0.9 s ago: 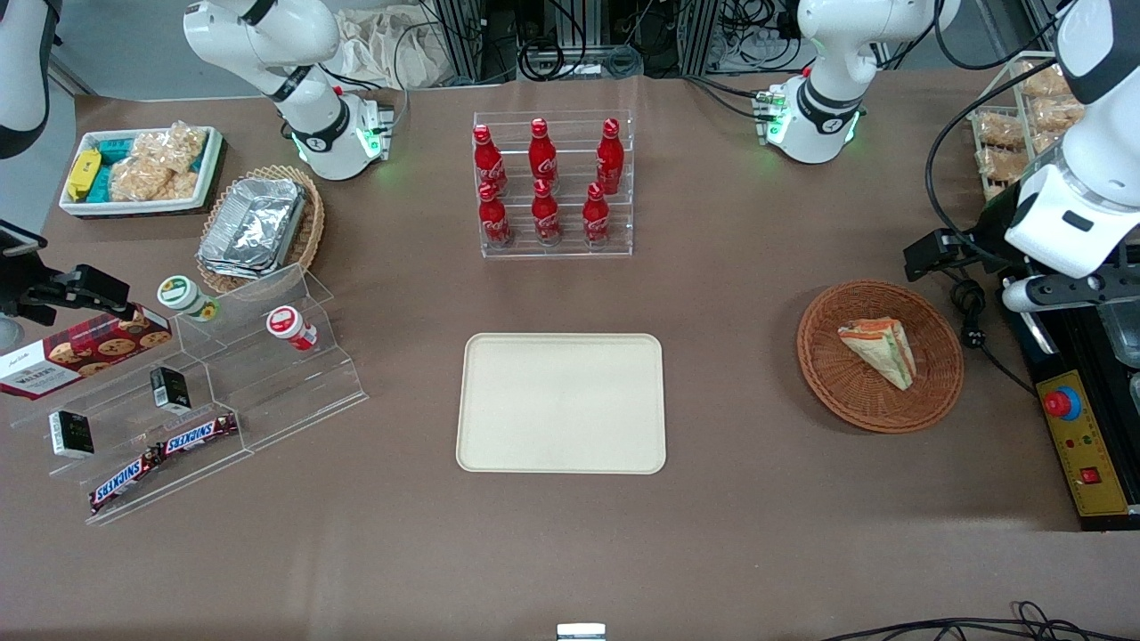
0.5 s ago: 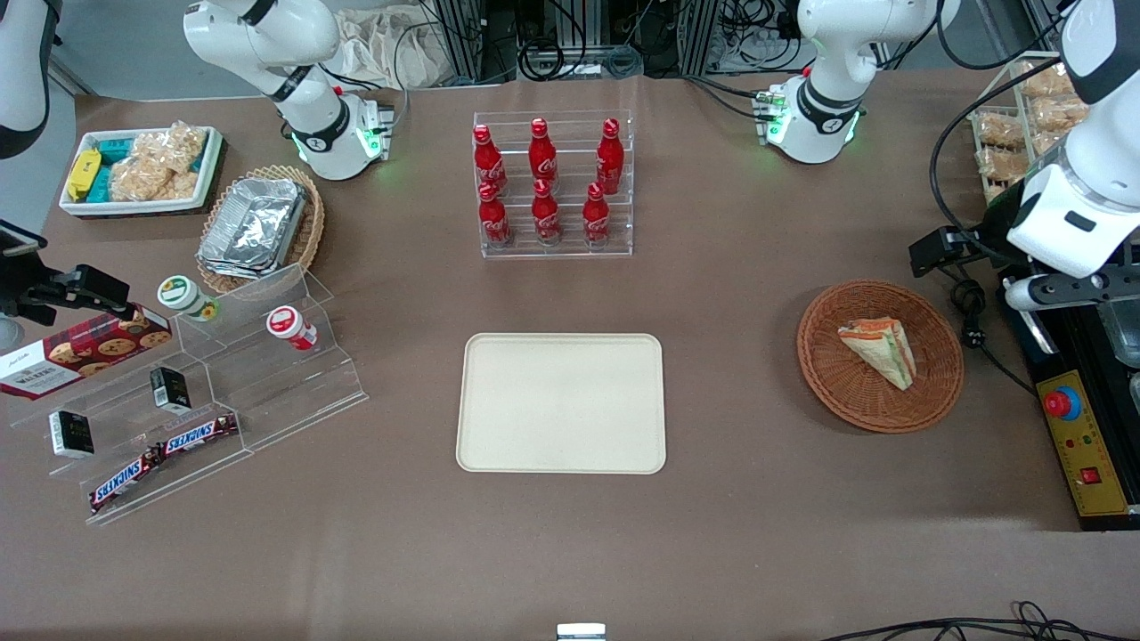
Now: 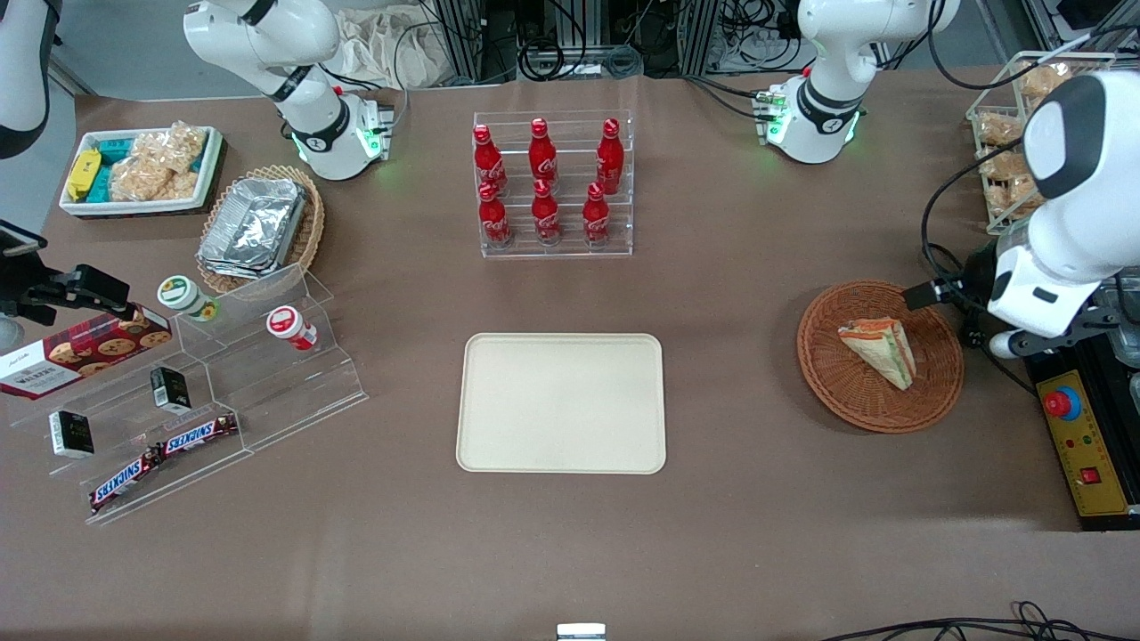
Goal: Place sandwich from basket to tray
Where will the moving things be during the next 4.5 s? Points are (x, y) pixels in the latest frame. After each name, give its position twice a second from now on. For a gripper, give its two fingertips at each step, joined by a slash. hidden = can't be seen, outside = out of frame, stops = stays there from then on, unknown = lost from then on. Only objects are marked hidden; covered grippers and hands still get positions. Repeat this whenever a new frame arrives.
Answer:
triangular sandwich: (882, 349) (882, 349) (882, 349) (876, 349) (804, 354) (731, 359) (659, 363) (650, 372) (642, 381) (633, 389)
right gripper: (908, 308)/(903, 294) (885, 350)/(878, 338) (880, 369)/(873, 356) (873, 363)/(862, 353) (798, 363)/(788, 353) (724, 362)/(715, 353) (650, 361)/(641, 353) (661, 365)/(656, 354) (672, 370)/(670, 355) (683, 374)/(685, 356)

